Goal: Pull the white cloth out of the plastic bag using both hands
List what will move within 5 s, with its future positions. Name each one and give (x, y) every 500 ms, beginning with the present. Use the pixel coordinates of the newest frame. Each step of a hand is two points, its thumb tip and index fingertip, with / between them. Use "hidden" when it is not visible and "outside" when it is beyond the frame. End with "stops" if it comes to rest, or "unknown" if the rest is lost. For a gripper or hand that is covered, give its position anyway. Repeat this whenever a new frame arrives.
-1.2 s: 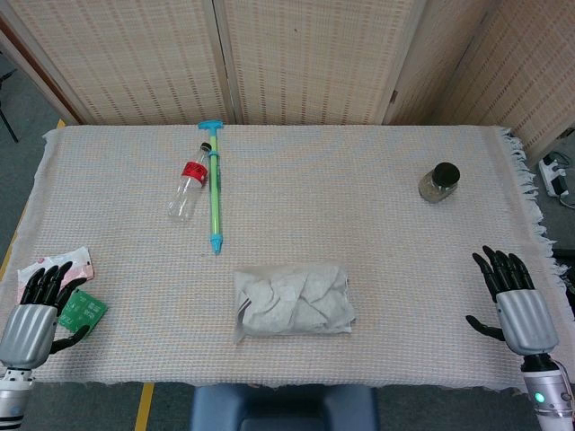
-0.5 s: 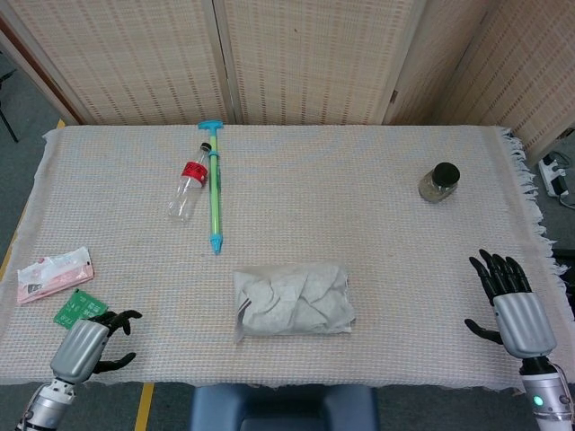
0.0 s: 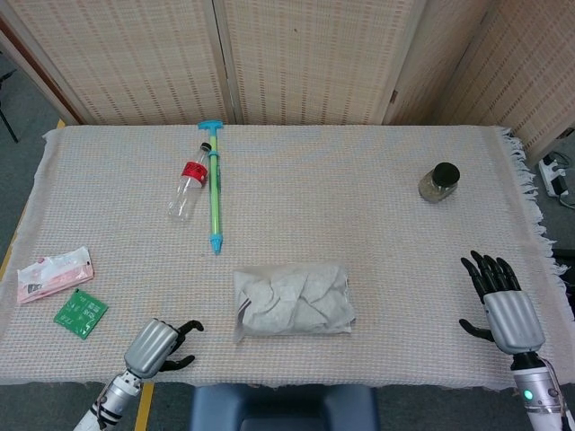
white cloth with striped cuff: (295, 301) (295, 301) (295, 301) (293, 303) (289, 306) (289, 305) (288, 305) (286, 304) (284, 303) (297, 299) (325, 295)
translucent plastic bag: (293, 300) (293, 300) (293, 300) (291, 302) (287, 305) (287, 305) (286, 304) (284, 304) (280, 302) (254, 292) (217, 284)
green and blue toy water pump: (214, 184) (214, 184) (214, 184) (214, 184) (214, 184) (214, 184) (214, 184) (214, 184) (214, 184) (213, 180) (207, 174)
left robot hand: (194, 357)/(203, 330) (233, 352)/(241, 325) (244, 344)/(252, 321) (242, 333)/(245, 321) (241, 332)/(243, 327) (242, 332)/(244, 328) (240, 330)/(242, 325) (237, 327)/(239, 322) (230, 320)/(232, 315) (199, 299)/(200, 294) (158, 287)/(160, 281)
right robot hand: (460, 321)/(462, 259) (461, 321)/(462, 259) (461, 321)/(462, 260) (459, 324)/(459, 261) (443, 328)/(438, 266) (388, 328)/(385, 299) (360, 329)/(358, 305) (341, 330)/(339, 303) (342, 323)/(340, 305) (377, 308)/(375, 296) (425, 291)/(424, 279)

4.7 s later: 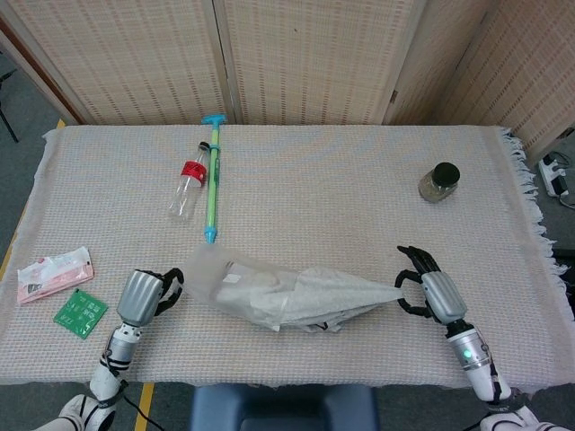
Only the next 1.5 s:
white cloth with striped cuff: (306, 297) (337, 294) stops
translucent plastic bag: (238, 286) (202, 283) stops
left robot hand: (181, 288)/(182, 283) (144, 286)/(145, 279) (116, 306)/(106, 275) (100, 318)/(83, 272)
right robot hand: (399, 299)/(397, 287) (442, 286)/(441, 274) (461, 302)/(469, 258) (473, 312)/(485, 249)

